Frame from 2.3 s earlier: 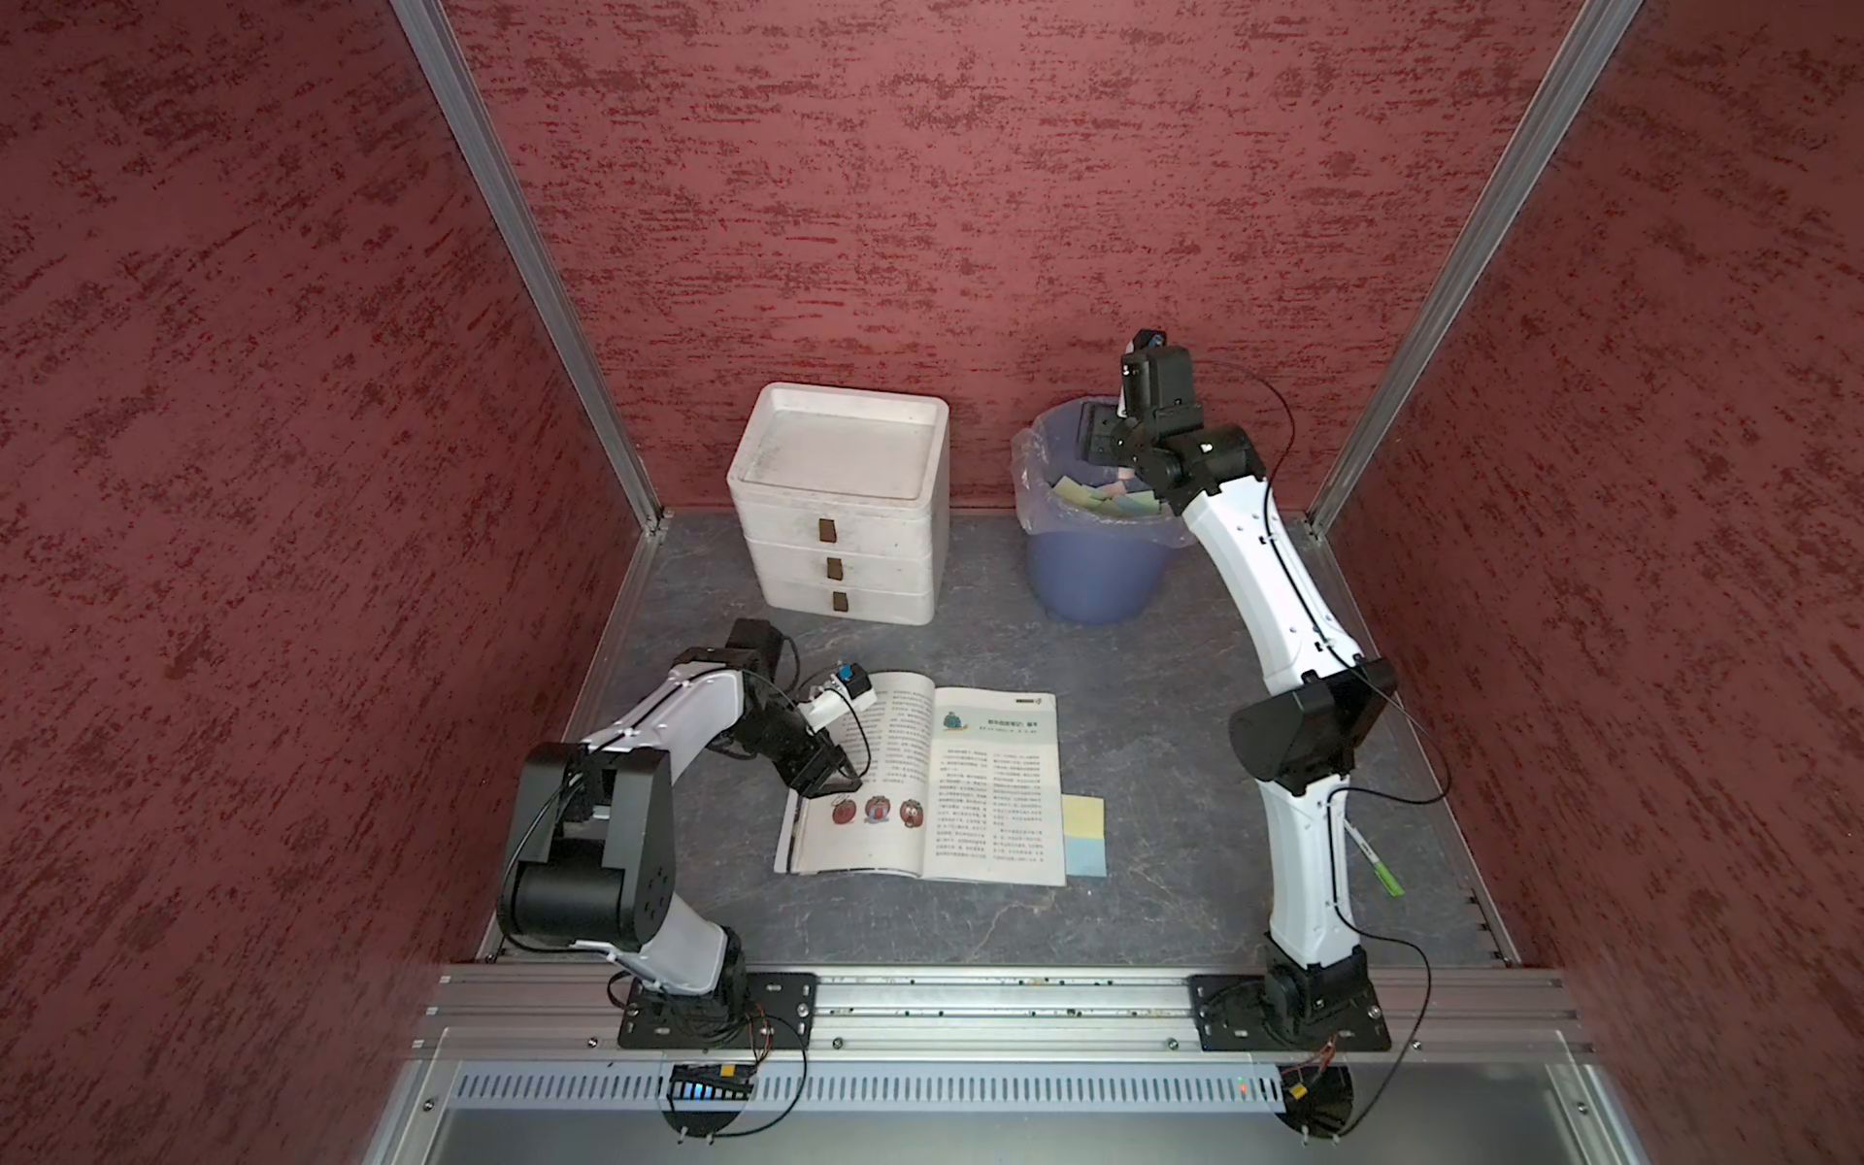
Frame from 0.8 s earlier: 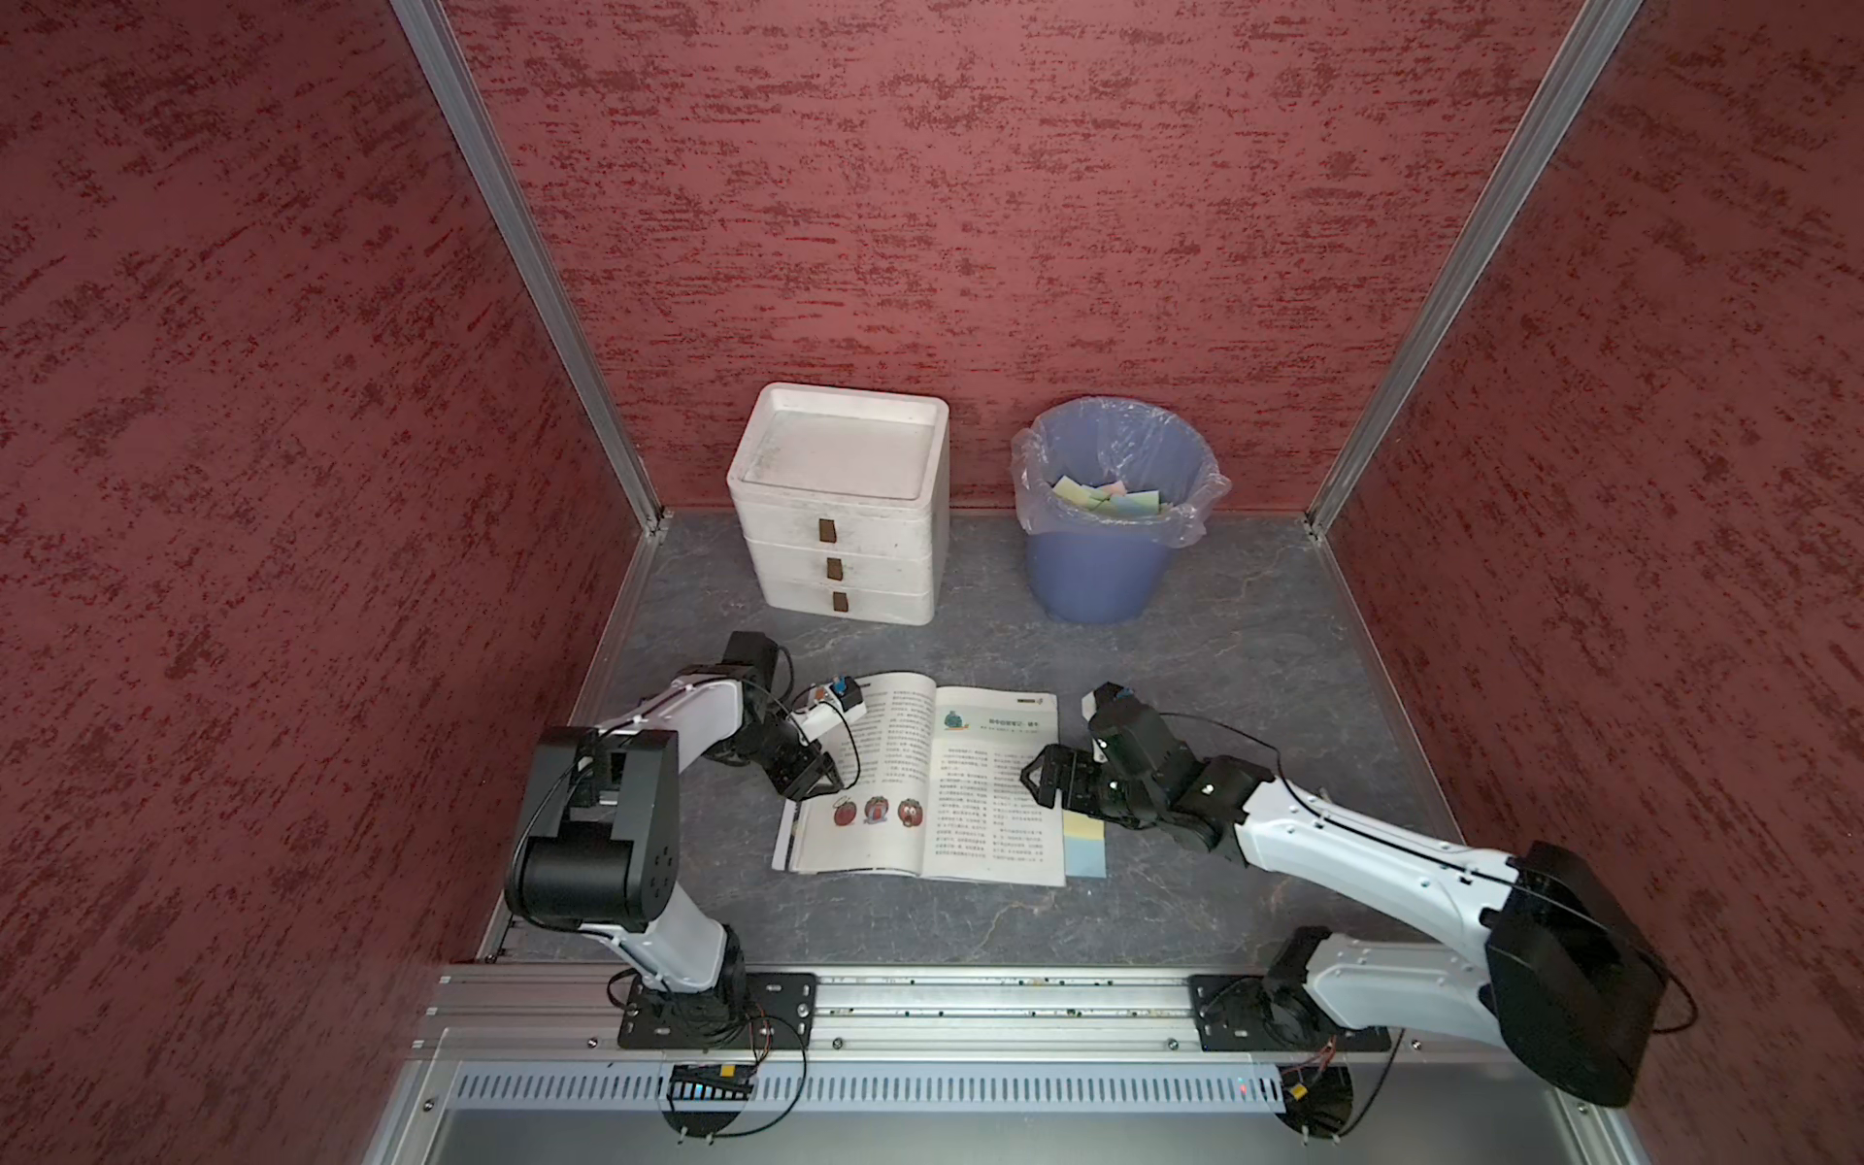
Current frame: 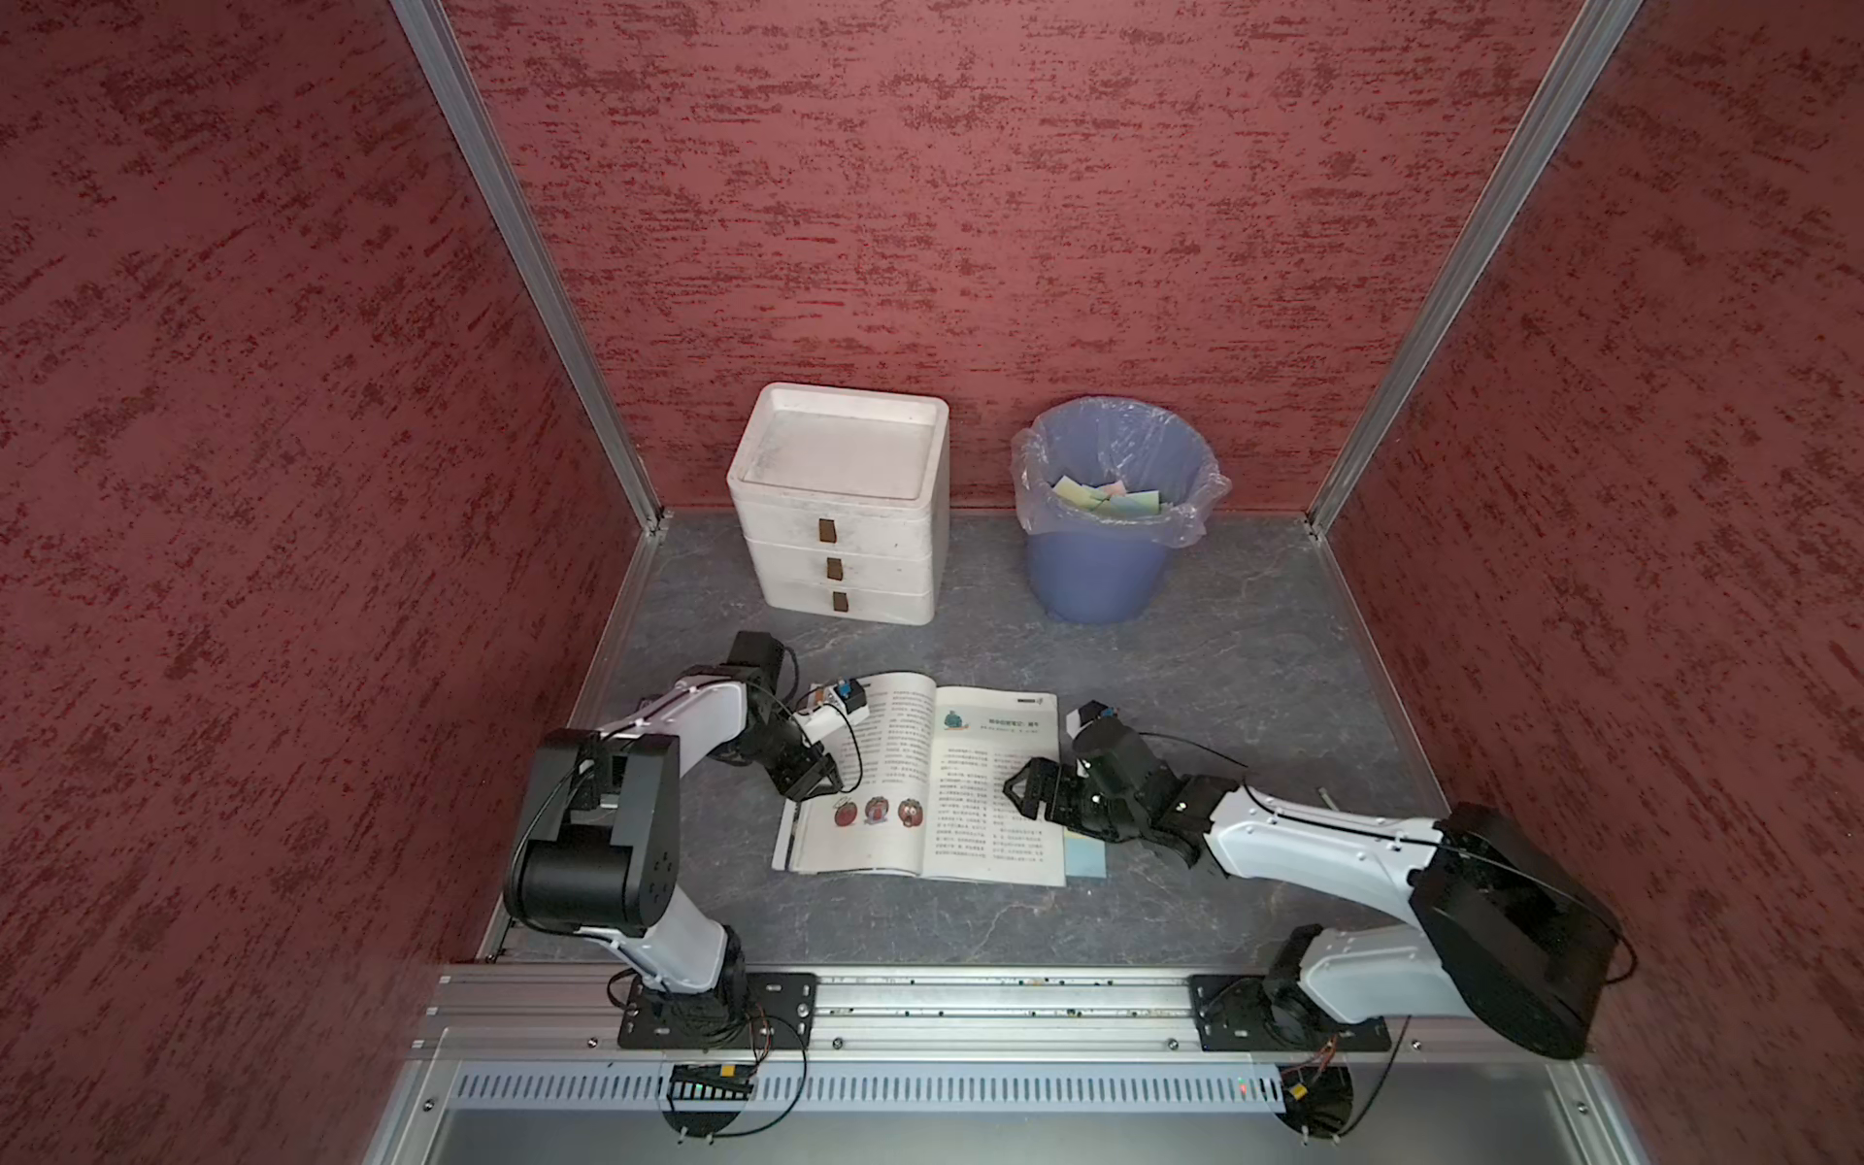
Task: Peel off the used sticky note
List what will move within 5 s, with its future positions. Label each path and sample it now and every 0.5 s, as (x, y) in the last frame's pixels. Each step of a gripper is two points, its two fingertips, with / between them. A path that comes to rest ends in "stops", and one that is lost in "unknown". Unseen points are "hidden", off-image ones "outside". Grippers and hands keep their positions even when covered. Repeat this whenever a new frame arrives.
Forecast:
robot's left gripper: (821, 765)/(837, 790) (821, 765)/(837, 790) (821, 765)/(837, 790) (821, 765)/(836, 789) (821, 765)/(836, 788) (768, 725)/(787, 742) (775, 689)/(795, 710) (871, 712)/(885, 737) (968, 753)/(979, 778) (1011, 746)/(1022, 769) (1020, 742)/(1030, 766)
robot's right gripper: (1005, 789)/(1058, 806) (1011, 799)/(1064, 816) (992, 810)/(1044, 822) (968, 809)/(1019, 816) (892, 792)/(944, 791) (838, 802)/(895, 797) (816, 809)/(870, 798) (947, 783)/(1000, 779) (1078, 806)/(1128, 826) (1054, 799)/(1082, 813) (1062, 801)/(1079, 809)

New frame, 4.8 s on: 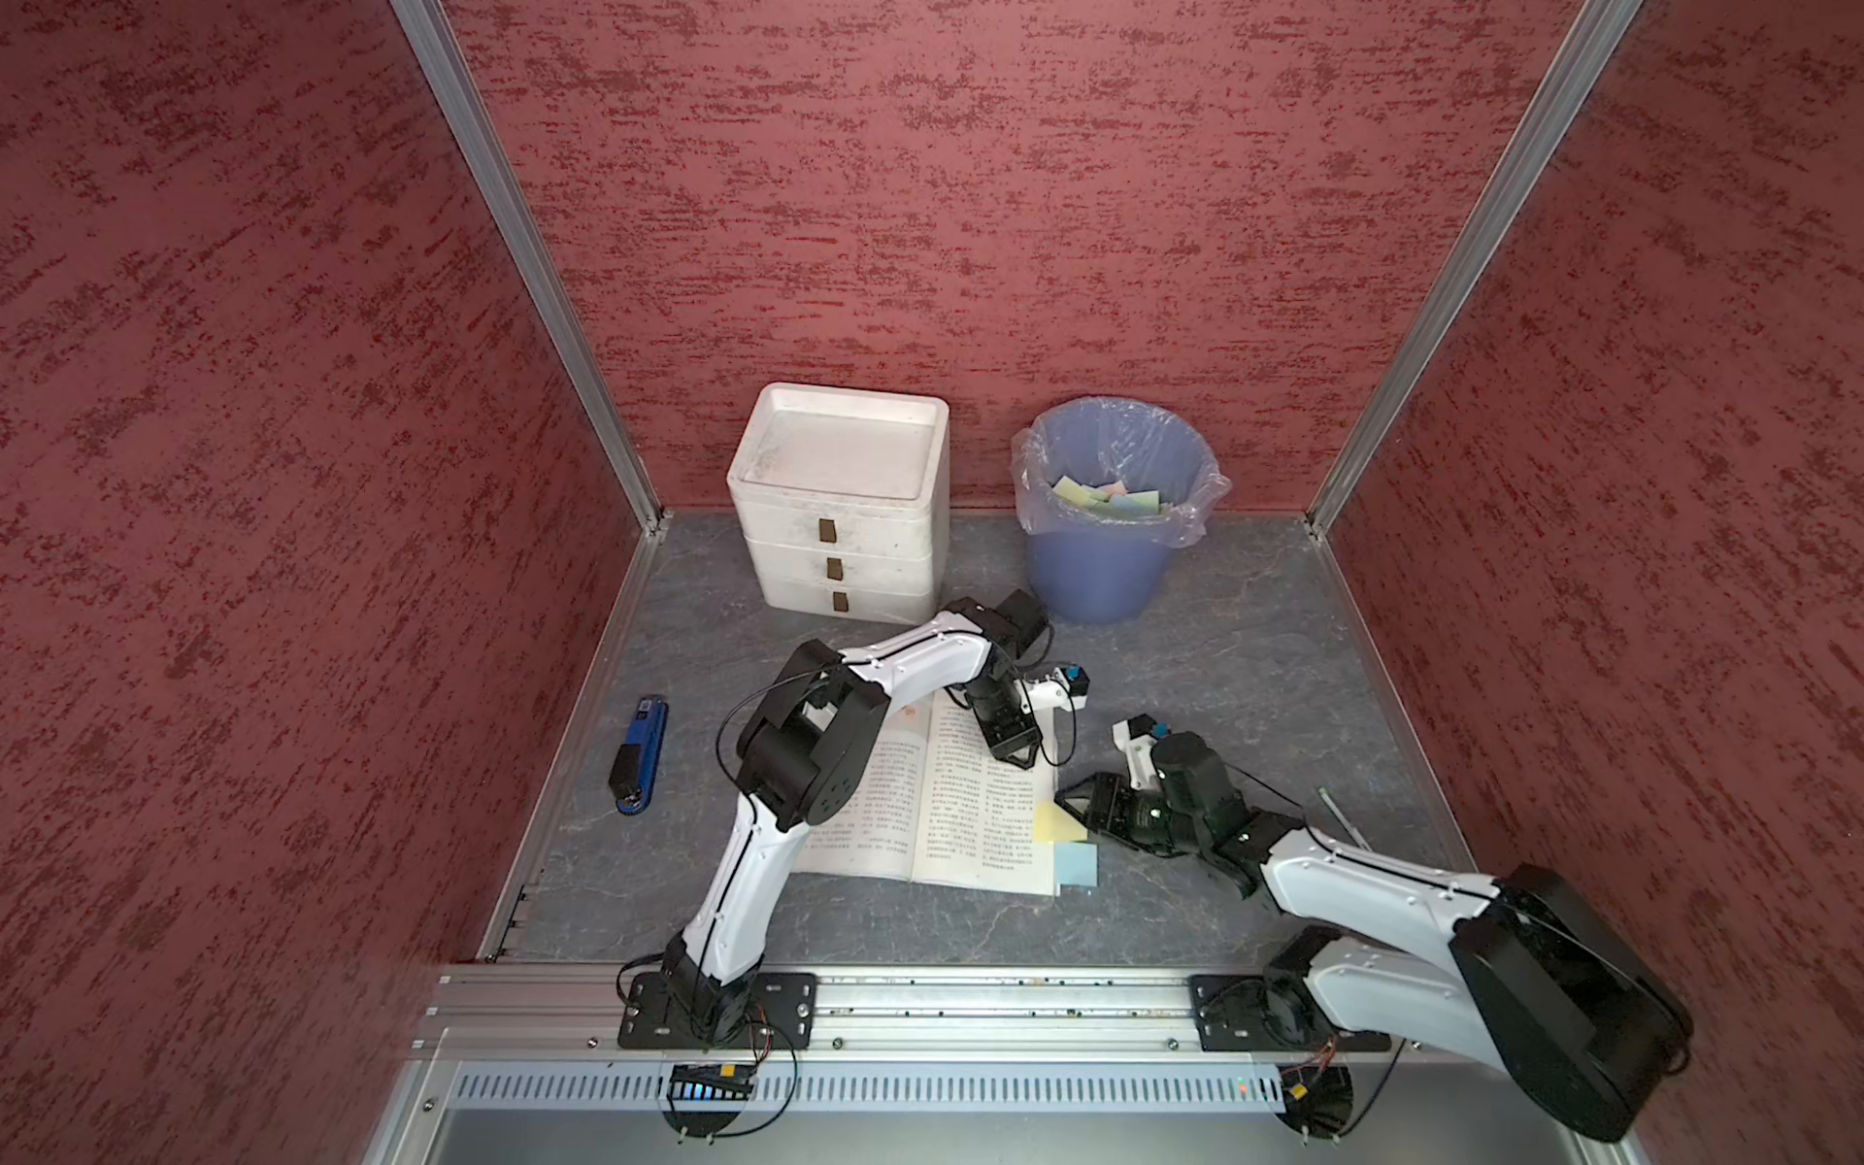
yellow sticky note: (1060, 824) (1060, 821) (1059, 819) (1057, 821) (1034, 848) (1090, 720) (1132, 511) (1096, 467) (1107, 495) stops
robot's left gripper: (1018, 742)/(1028, 765) (1021, 744)/(1031, 767) (1021, 744)/(1030, 765) (1021, 744)/(1029, 765) (1020, 744)/(1029, 765) (978, 711)/(992, 737) (860, 743)/(883, 783) (829, 752)/(855, 795) (820, 756)/(846, 802) (799, 763)/(824, 801) (808, 780)/(831, 819)
robot's right gripper: (1057, 796)/(1078, 807) (1068, 805)/(1079, 810) (1053, 797)/(1055, 797) (1036, 817)/(1037, 817) (1036, 828)/(1038, 827) (1116, 702)/(1118, 701) (1158, 478)/(1161, 479) (1110, 432)/(1112, 433) (1091, 413)/(1166, 418) (1071, 510)/(1149, 514) (1059, 787)/(1119, 802)

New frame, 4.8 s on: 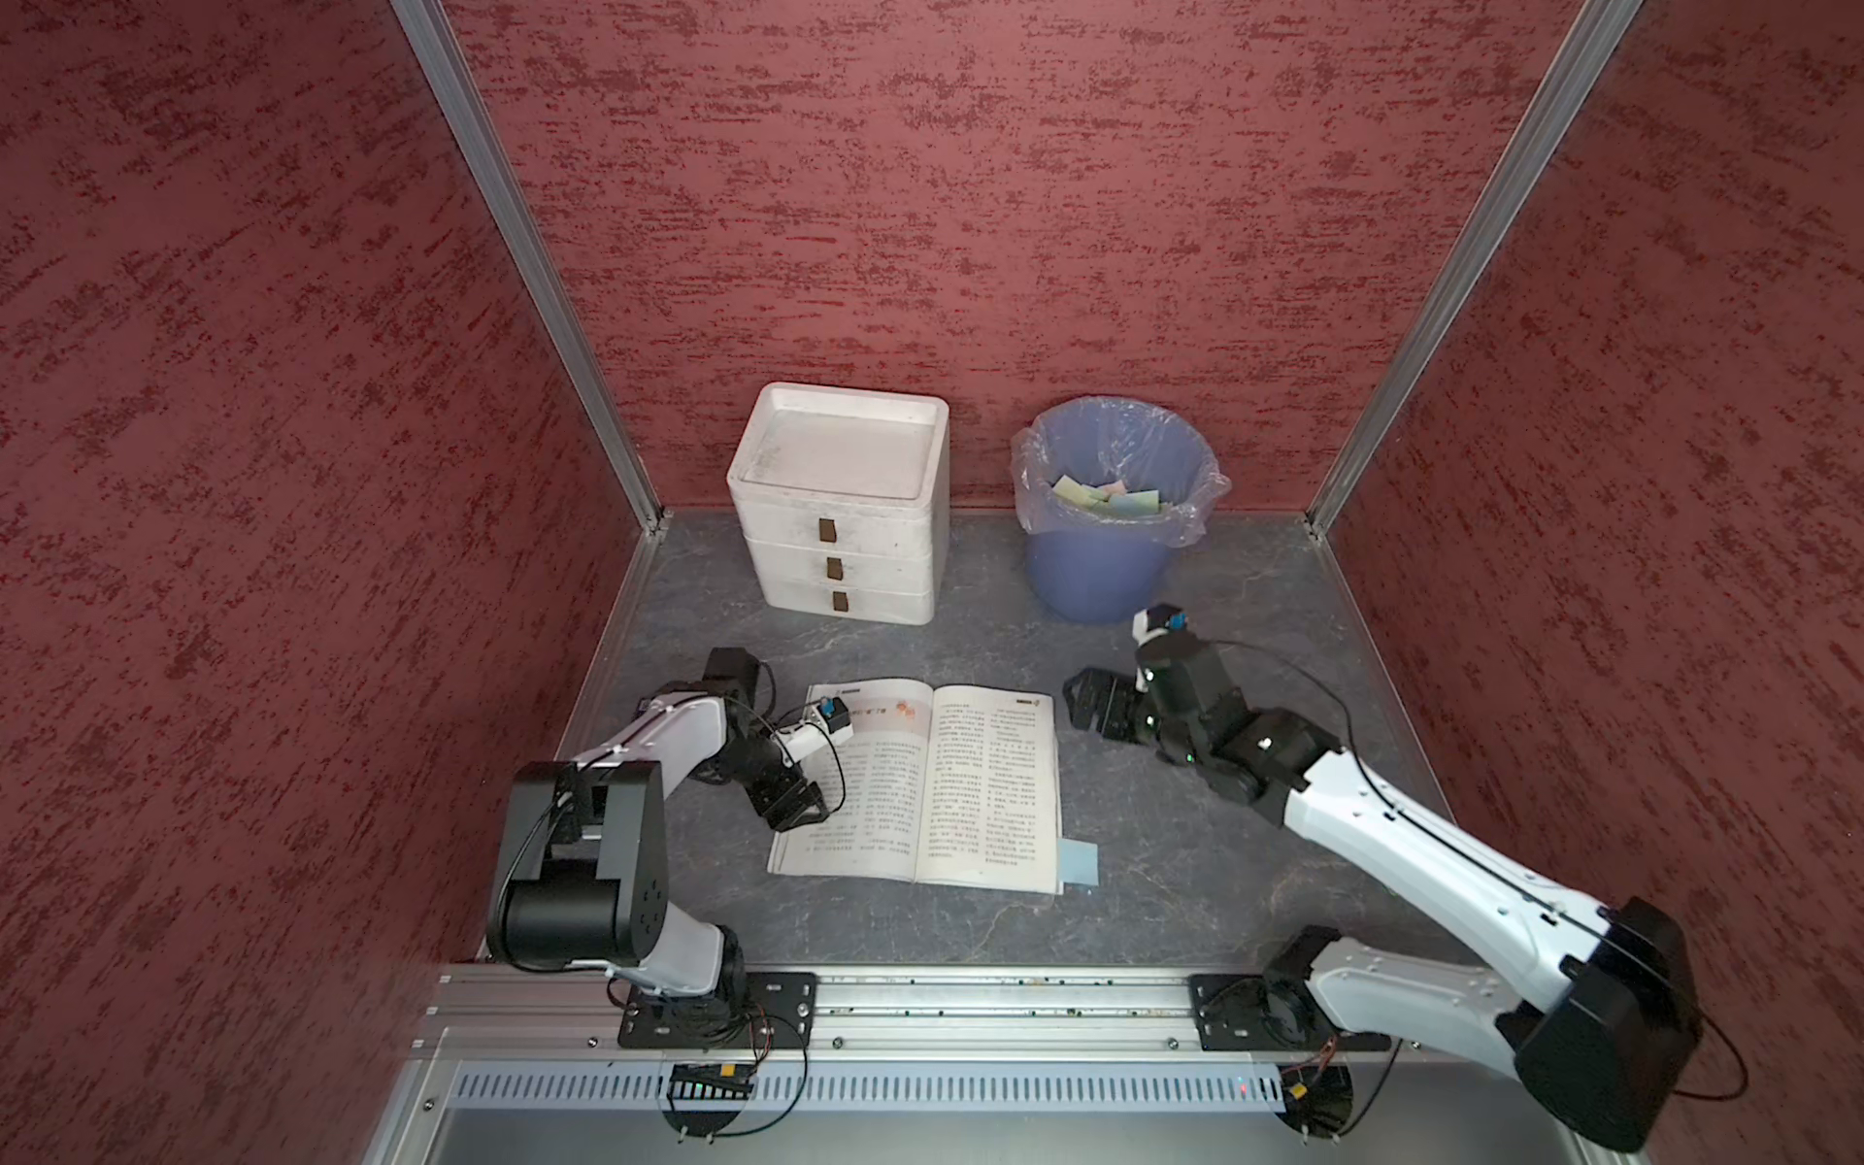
robot's left gripper: (800, 777)/(824, 818) (820, 784)/(840, 819) (821, 784)/(842, 818) (821, 784)/(842, 818) (821, 785)/(841, 818) (810, 784)/(832, 813) (762, 729)/(787, 753) (833, 718)/(852, 748) (918, 756)/(933, 791) (937, 765)/(952, 800) (940, 760)/(955, 795)
robot's right gripper: (1067, 686)/(1131, 699) (1042, 806)/(1097, 825) (1043, 822)/(1095, 844) (1030, 825)/(1077, 846) (1010, 826)/(1056, 844) (925, 807)/(973, 812) (814, 839)/(876, 824) (954, 823)/(1013, 820) (1098, 835)/(1152, 859) (1070, 828)/(1112, 855) (1073, 821)/(1099, 843)

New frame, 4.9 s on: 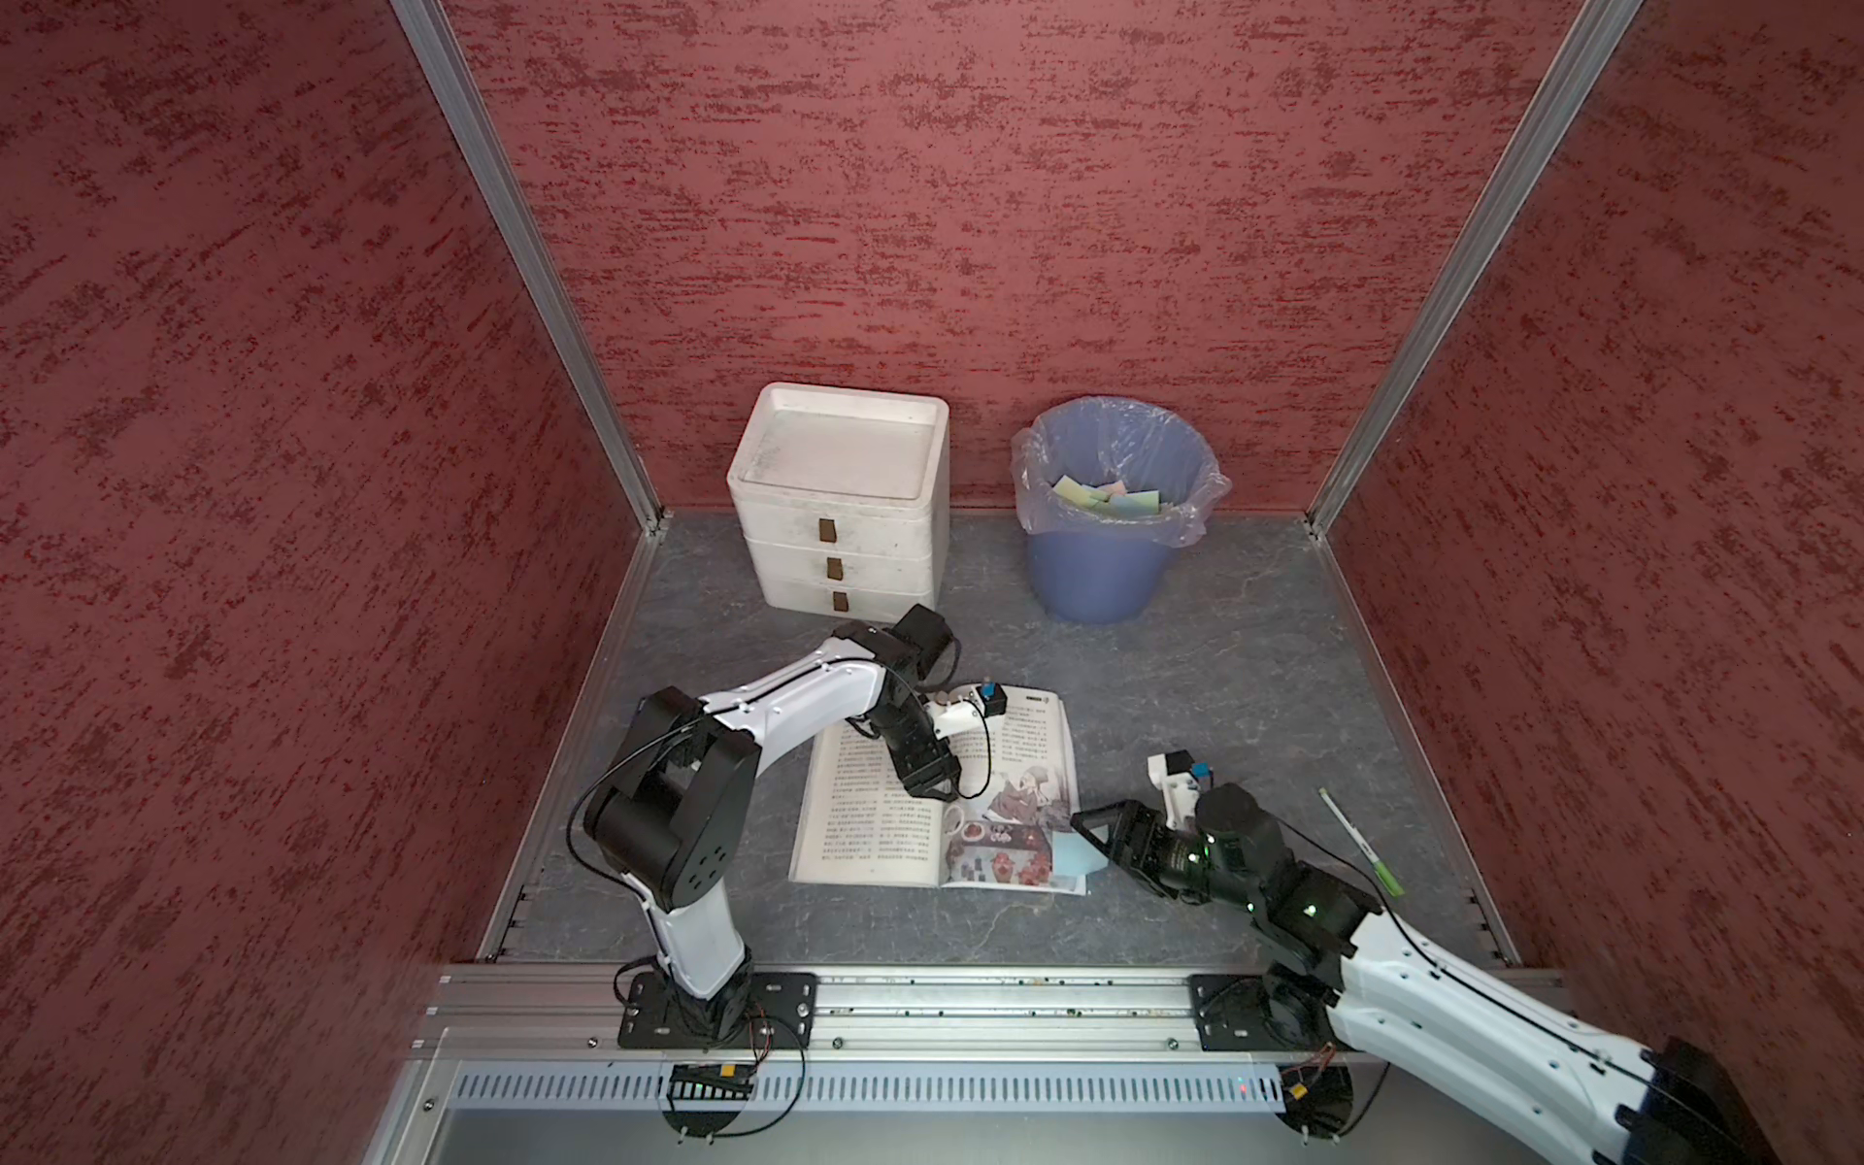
blue sticky note: (1078, 853) (1078, 853) (1078, 856) (1075, 853) (1067, 858) (1034, 877) (1043, 845) (1089, 573) (1098, 481) (1110, 488) (1113, 494)
robot's left gripper: (938, 762)/(952, 798) (970, 752)/(983, 788) (1007, 761)/(1019, 796) (1019, 755)/(1030, 788) (1018, 754)/(1028, 782) (1017, 754)/(1027, 780) (994, 747)/(1006, 774) (901, 685)/(932, 735) (807, 684)/(850, 720) (798, 714)/(837, 749) (799, 728)/(836, 764)
robot's right gripper: (1073, 821)/(1100, 844) (1074, 831)/(1102, 846) (1081, 831)/(1093, 835) (1080, 829)/(1082, 829) (1049, 839)/(1050, 838) (1030, 851)/(1032, 850) (1042, 816)/(1044, 814) (1097, 539)/(1099, 539) (1115, 437)/(1117, 437) (1115, 423)/(1132, 425) (1069, 429)/(1150, 420)

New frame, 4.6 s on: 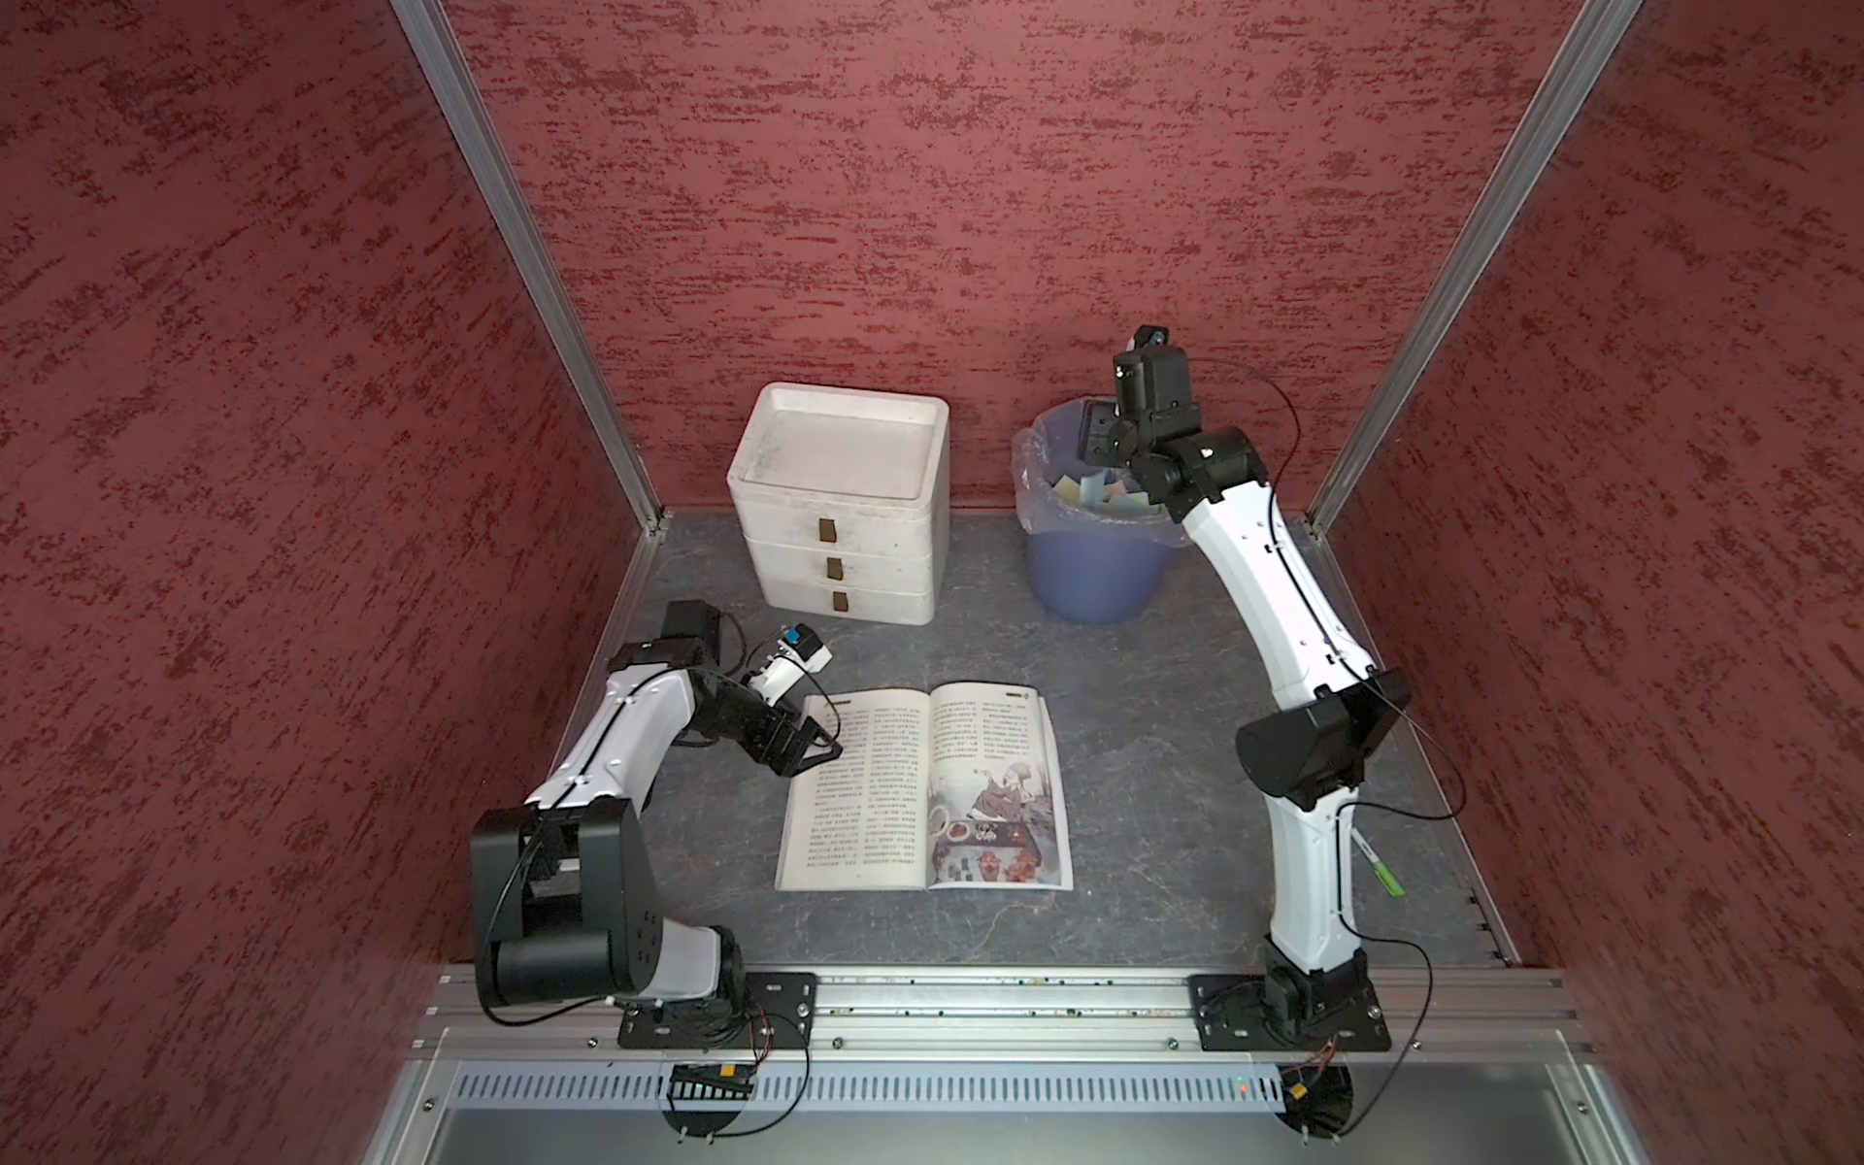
magazine: (926, 786) (926, 786) (926, 786) (926, 786) (920, 784) (914, 780) (949, 776) (1020, 774) (1007, 786) (996, 795) (990, 793)
robot's left gripper: (799, 717)/(837, 752) (799, 730)/(836, 765) (798, 761)/(829, 793) (807, 792)/(829, 819) (807, 793)/(825, 815) (807, 793)/(825, 815) (808, 793)/(826, 815) (814, 787)/(833, 811) (809, 790)/(829, 814) (853, 783)/(869, 809) (899, 794)/(913, 814)
robot's right gripper: (1099, 420)/(1149, 425) (1071, 435)/(1155, 424) (1097, 610)/(1178, 612) (1047, 767)/(1105, 790) (992, 740)/(1031, 772) (970, 755)/(985, 771) (1009, 761)/(1011, 762) (1062, 735)/(1065, 735) (959, 771)/(1024, 770) (1026, 755)/(1082, 773) (1016, 756)/(1056, 780)

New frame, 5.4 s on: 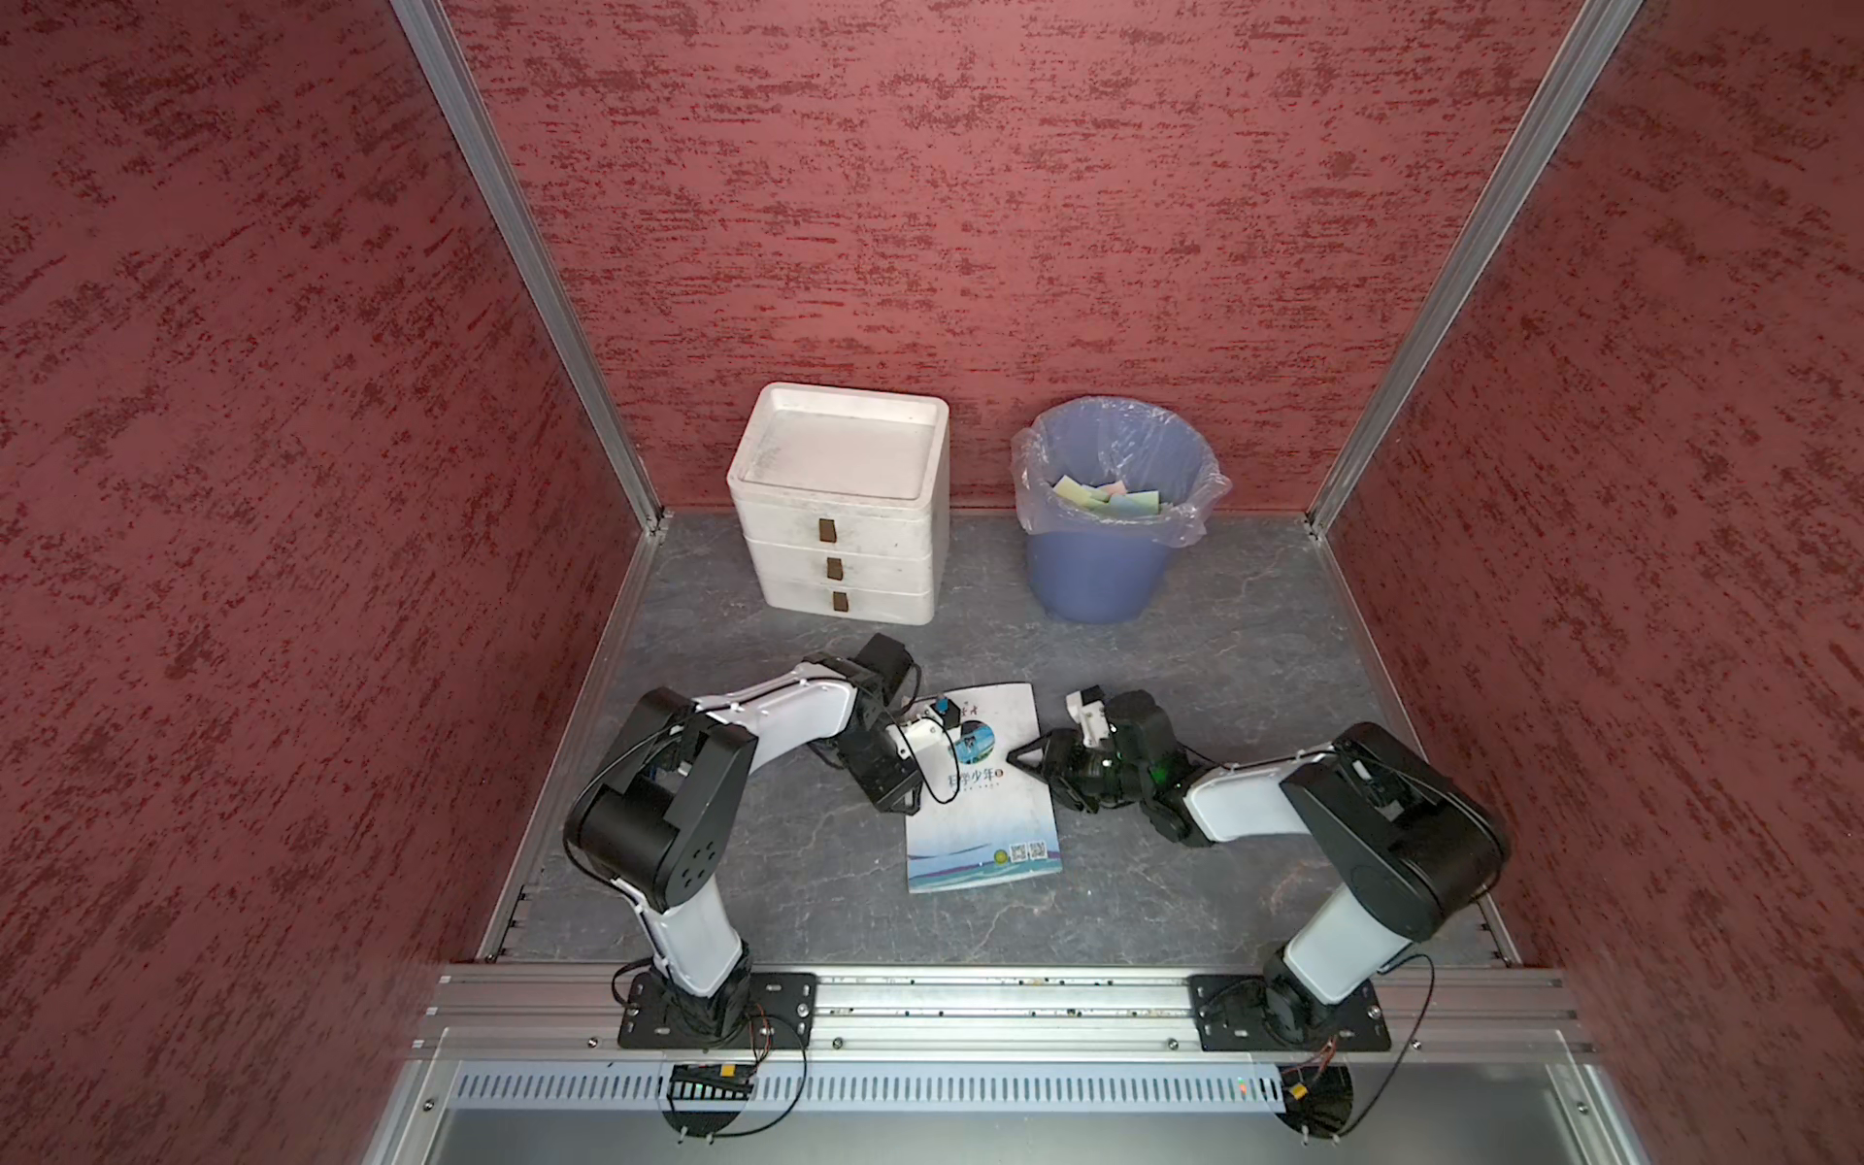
magazine: (979, 786) (982, 772) (1076, 774) (1098, 795) (1059, 815) (1050, 815) (1035, 815) (1016, 815) stops
robot's left gripper: (902, 796)/(914, 812) (898, 796)/(910, 813) (851, 743)/(886, 783) (841, 744)/(880, 787) (839, 751)/(877, 794) (858, 756)/(895, 797) (848, 752)/(888, 789) (831, 721)/(877, 750) (762, 670)/(818, 677) (746, 658)/(806, 662) (735, 650)/(798, 655)
robot's right gripper: (1008, 755)/(1024, 773) (1016, 746)/(1018, 747) (1141, 741)/(1147, 742) (1063, 776)/(1069, 775) (938, 770)/(1006, 773) (1067, 766)/(1133, 782) (1022, 796)/(1086, 804) (1042, 728)/(1111, 738) (1189, 643)/(1265, 662) (1235, 659)/(1309, 683) (1209, 663)/(1282, 676)

